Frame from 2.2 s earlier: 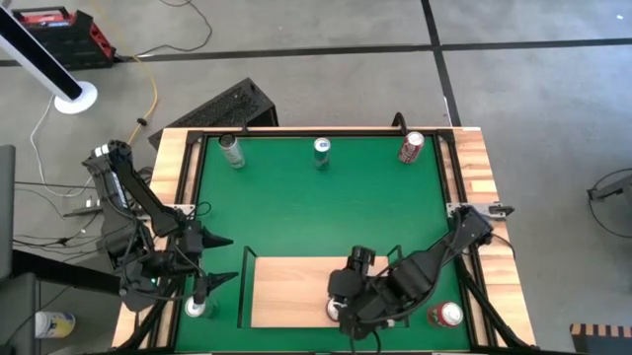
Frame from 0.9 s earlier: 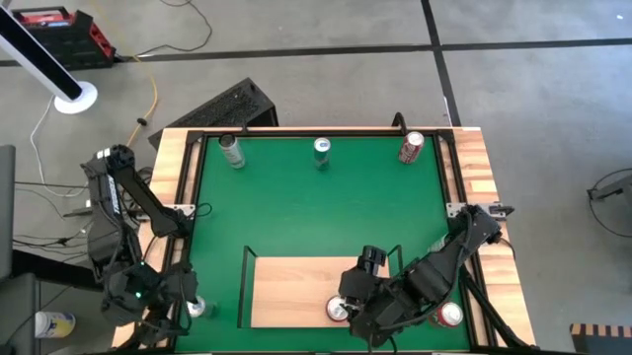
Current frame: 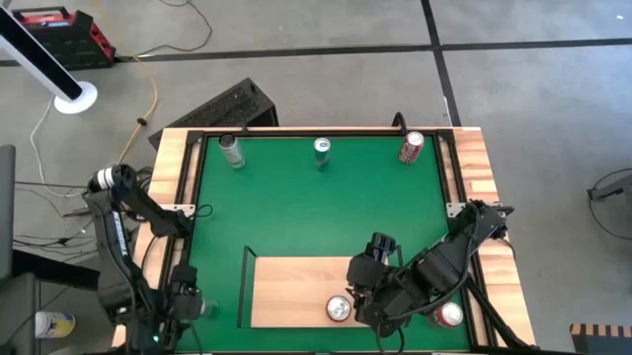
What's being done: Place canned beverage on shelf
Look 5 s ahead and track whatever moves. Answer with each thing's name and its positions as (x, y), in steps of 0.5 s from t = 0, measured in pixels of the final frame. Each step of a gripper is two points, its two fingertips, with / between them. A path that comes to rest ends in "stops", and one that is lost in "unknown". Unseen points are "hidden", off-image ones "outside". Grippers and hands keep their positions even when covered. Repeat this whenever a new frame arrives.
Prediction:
slim silver and blue can: (201, 307) (201, 307) (201, 307) (201, 306) (219, 265) (246, 232) (285, 255) (299, 294) (300, 301) hidden hidden
robot's left gripper: (201, 294)/(194, 323) (201, 292)/(195, 320) (201, 301)/(197, 320) (201, 298)/(198, 317) (212, 254)/(214, 273) (235, 211)/(239, 228) (282, 248)/(281, 267) (299, 291)/(297, 310) (302, 292)/(300, 311) (304, 297)/(302, 316) (305, 297)/(302, 318)

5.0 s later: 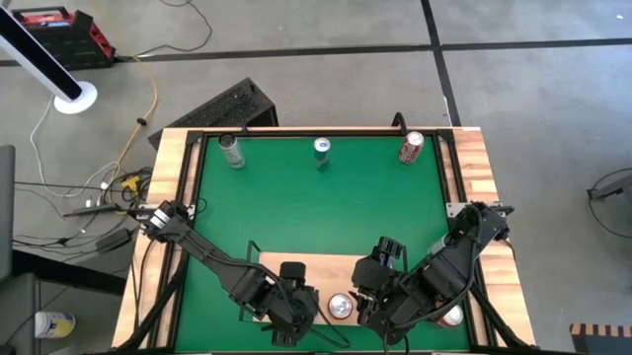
robot's left gripper: (305, 297)/(302, 318) (309, 294)/(306, 324) (309, 294)/(304, 323) (309, 296)/(304, 320) (309, 300)/(302, 319) (311, 297)/(303, 317) (311, 299)/(301, 318) (311, 300)/(301, 319) (312, 293)/(300, 319) (311, 289)/(299, 315) (295, 269)/(284, 295)

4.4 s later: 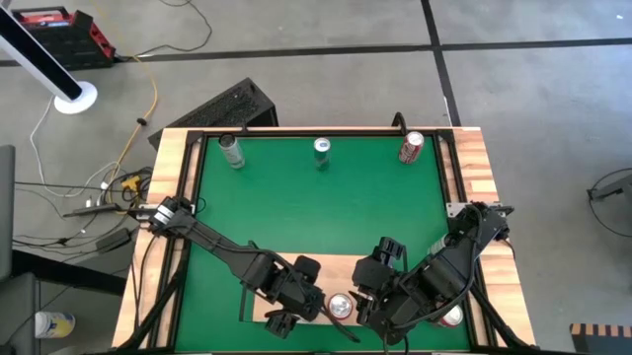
silver can with black top: (232, 151) (232, 151) (232, 151) (232, 151) (232, 151) (232, 151) (232, 151) (241, 163) (256, 182) (271, 201) (280, 246)
robot's left gripper: (311, 290)/(300, 316) (296, 276)/(285, 301) (282, 225)/(278, 255) (230, 170)/(243, 194) (214, 130)/(234, 139) (219, 128)/(238, 135) (220, 133)/(238, 142) (221, 136)/(236, 144) (229, 142)/(240, 147) (257, 159)/(267, 168) (271, 236)/(280, 250)
robot's right gripper: (350, 290)/(360, 261) (348, 285)/(358, 256) (343, 276)/(354, 248) (356, 249)/(362, 220) (386, 209)/(394, 184) (383, 202)/(396, 184) (375, 207)/(389, 189) (379, 215)/(392, 195) (382, 226)/(393, 204) (382, 227)/(392, 204) (377, 228)/(386, 205)

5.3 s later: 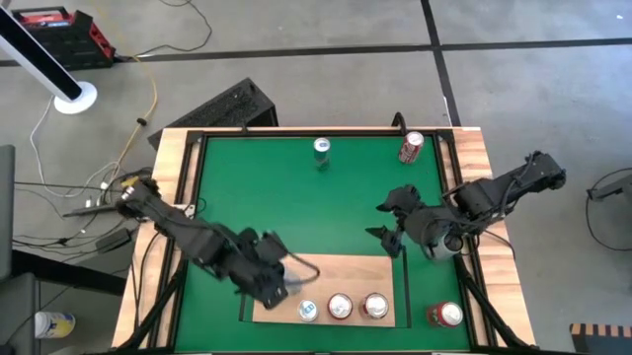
silver can with black top: (283, 282) (274, 295) (272, 295) (270, 295) (269, 294) stops
robot's left gripper: (274, 263)/(282, 279) (264, 280)/(277, 292) (256, 281)/(270, 291) (256, 278)/(274, 293) (259, 280)/(278, 296) (279, 251)/(295, 273) (240, 198)/(253, 225) (230, 211)/(237, 235) stops
robot's right gripper: (364, 232)/(375, 211) (360, 250)/(367, 226) (361, 254)/(365, 228) (361, 254)/(365, 227) (359, 250)/(364, 224) (349, 261)/(350, 234) (291, 287)/(297, 258) (257, 300)/(266, 270) (257, 307)/(263, 278) stops

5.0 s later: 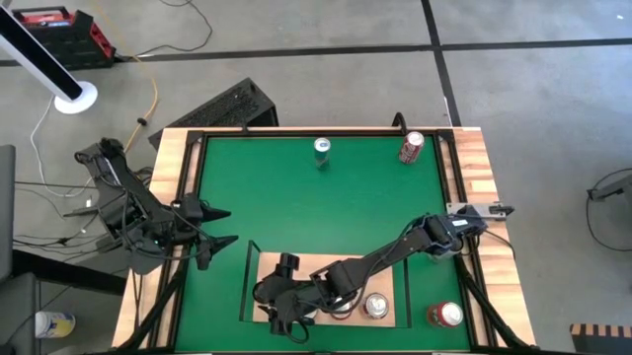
silver can with black top: (266, 292) (267, 297) (267, 301) (268, 305) stops
robot's left gripper: (233, 215)/(239, 238) (233, 215)/(239, 238) (233, 215)/(239, 238) (233, 216)/(239, 238) (234, 216)/(239, 239) (233, 216)/(239, 239) (234, 219)/(239, 243) (236, 222)/(242, 246) (242, 215)/(249, 239) (252, 216)/(257, 239) (260, 223)/(267, 245)
robot's right gripper: (259, 306)/(264, 280) (261, 311)/(264, 287) (263, 317)/(264, 293) (264, 322)/(264, 297) (271, 323)/(270, 294) (294, 308)/(294, 277) (358, 275)/(365, 246) (426, 325)/(435, 298) (449, 324)/(464, 301) (398, 260)/(414, 241) (390, 165)/(410, 151)

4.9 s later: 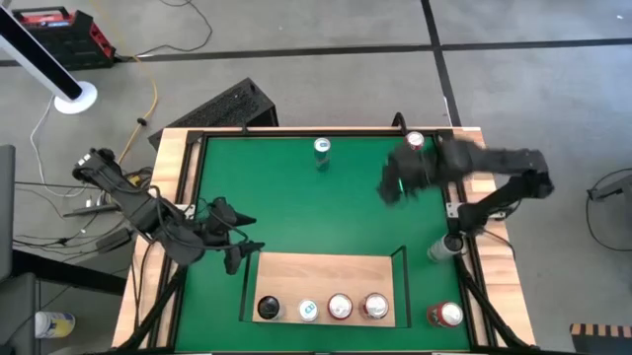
dark red can with white lettering: (411, 147) (411, 147) (411, 147) (410, 147) (409, 147) (397, 153) (378, 190) (369, 242) (368, 261) (369, 269) (368, 269)
robot's left gripper: (258, 221)/(265, 244) (259, 215)/(269, 234) (264, 209)/(272, 230) (258, 197)/(263, 218) (257, 195)/(263, 216) (257, 195)/(263, 217) (258, 198)/(261, 222) (262, 195)/(263, 220) (266, 189)/(268, 211) stops
robot's right gripper: (385, 182)/(405, 167) (406, 134)/(426, 125) (403, 133)/(423, 129) (403, 139)/(423, 136) (403, 142)/(420, 140) (393, 147)/(408, 143) (369, 182)/(384, 172) (369, 264)/(380, 248) (367, 271)/(376, 252) (369, 278)/(378, 258) (368, 276)/(376, 257)

